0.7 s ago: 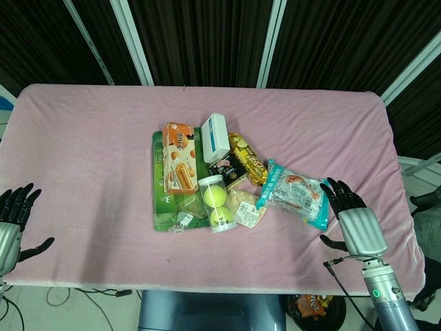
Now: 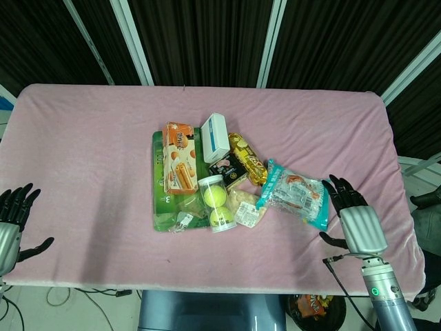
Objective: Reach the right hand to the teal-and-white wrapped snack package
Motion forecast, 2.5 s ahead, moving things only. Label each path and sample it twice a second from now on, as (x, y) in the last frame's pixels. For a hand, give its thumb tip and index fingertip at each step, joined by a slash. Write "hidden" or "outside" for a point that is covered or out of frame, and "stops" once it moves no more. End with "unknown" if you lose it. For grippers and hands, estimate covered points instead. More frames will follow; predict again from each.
teal-and-white snack package: (295, 194) (295, 194) (295, 194) (296, 195) (290, 200) (304, 194)
right robot hand: (320, 233)/(322, 181) (307, 233)/(307, 183) (291, 231)/(287, 185) (294, 217)/(291, 174) (289, 212)/(287, 181) (300, 208)/(300, 177)

